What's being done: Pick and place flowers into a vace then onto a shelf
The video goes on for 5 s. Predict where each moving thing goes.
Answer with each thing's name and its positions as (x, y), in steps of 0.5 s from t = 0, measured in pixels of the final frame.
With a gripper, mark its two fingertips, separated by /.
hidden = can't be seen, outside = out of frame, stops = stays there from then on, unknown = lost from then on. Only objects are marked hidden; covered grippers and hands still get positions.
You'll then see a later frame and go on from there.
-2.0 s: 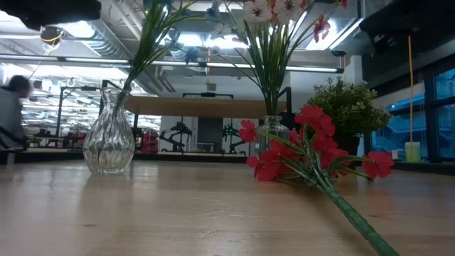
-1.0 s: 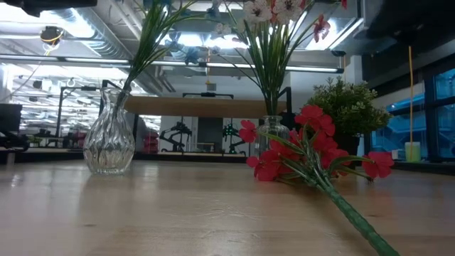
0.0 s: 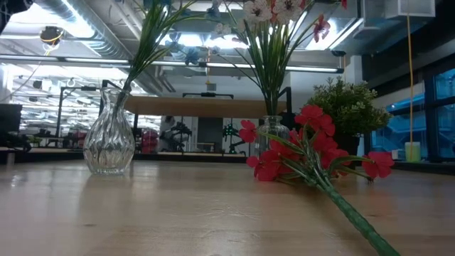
red flower bouquet: (316, 161) (316, 161) (316, 161) (316, 161) (316, 161) (316, 161) (312, 162) (309, 164) (308, 152) (298, 123) (280, 66)
robot's left gripper: outside outside outside outside outside outside outside outside (62, 2)/(62, 1) (62, 1)/(62, 1) (66, 2)/(66, 2)
robot's right gripper: outside outside outside (372, 29)/(372, 30) (323, 77)/(337, 88) (302, 99)/(337, 119) (301, 158)/(342, 171) (279, 168)/(318, 178) (297, 174)/(314, 177) (327, 155)/(329, 155) (330, 76)/(332, 77)

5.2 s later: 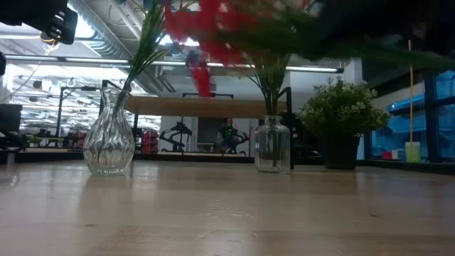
robot's left gripper: (64, 1)/(64, 1) outside outside outside outside outside outside outside outside outside outside
robot's right gripper: (302, 41)/(303, 43) outside outside outside outside outside outside outside outside outside outside

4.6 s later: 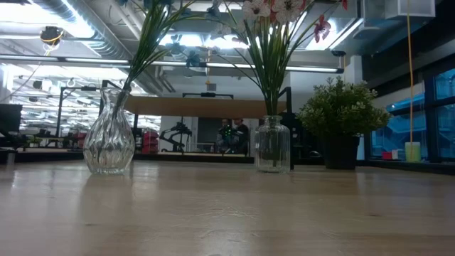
red flower bouquet: hidden hidden hidden hidden (103, 6) (86, 14) (90, 21) (105, 27) (110, 34) (114, 37) (116, 40)
robot's left gripper: outside outside outside outside outside outside outside outside (115, 12)/(114, 11) (120, 29)/(120, 28) (121, 41)/(121, 40)

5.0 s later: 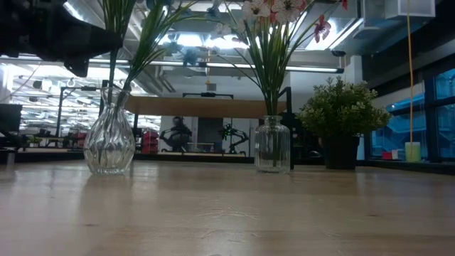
red flower bouquet: (116, 40) (117, 42) (117, 44) (116, 46) (112, 47) (107, 48) stops
robot's left gripper: (121, 41)/(121, 40) (121, 50)/(120, 48) (121, 61)/(120, 60) (123, 66)/(120, 62) (117, 63)/(110, 56) (102, 46)/(94, 39) (73, 35)/(59, 24) (42, 40)/(17, 25) (55, 62)/(34, 53) (70, 86)/(51, 75) (81, 99)/(62, 93)

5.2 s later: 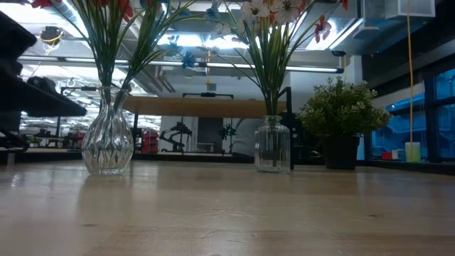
red flower bouquet: (104, 48) (105, 48) (107, 48) (113, 48) (119, 48) (122, 49) (123, 50) stops
bulbous glass vase: (108, 136) (110, 136) (112, 136) (119, 136) (125, 136) (129, 137) (131, 137) (132, 137) stops
blue flower bouquet: (151, 48) (152, 48) (154, 48) (157, 49) (161, 49) (163, 50) stops
robot's left gripper: (85, 111)/(67, 108) (98, 131)/(83, 129) (112, 137)/(101, 138) (122, 139)/(114, 137) (130, 138)/(124, 133) (131, 140)/(125, 134) (131, 139)/(124, 135) (132, 137)/(123, 137) (131, 128)/(122, 127) (127, 137)/(115, 137) (129, 136)/(116, 137)

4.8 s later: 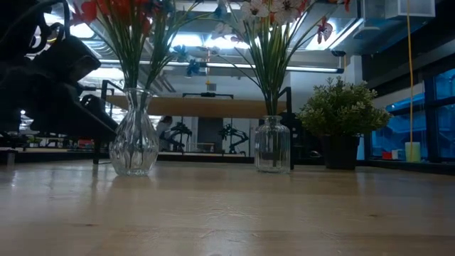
red flower bouquet: (126, 52) (126, 52) (126, 52) (126, 52) (128, 52) (131, 53) (132, 53) (133, 53) (134, 53) (136, 54) (138, 54)
blue flower bouquet: (164, 53) (164, 53) (164, 53) (164, 53) (164, 53) (165, 53) (167, 54) (169, 54) (170, 54) (171, 55) (174, 55)
robot's left gripper: (128, 137)/(116, 137) (130, 135)/(115, 137) (135, 125)/(119, 121) (142, 125)/(128, 120) (144, 128)/(133, 125) (148, 132)/(137, 128) (146, 132)/(137, 128) (147, 130)/(137, 127) (156, 115)/(150, 109) stops

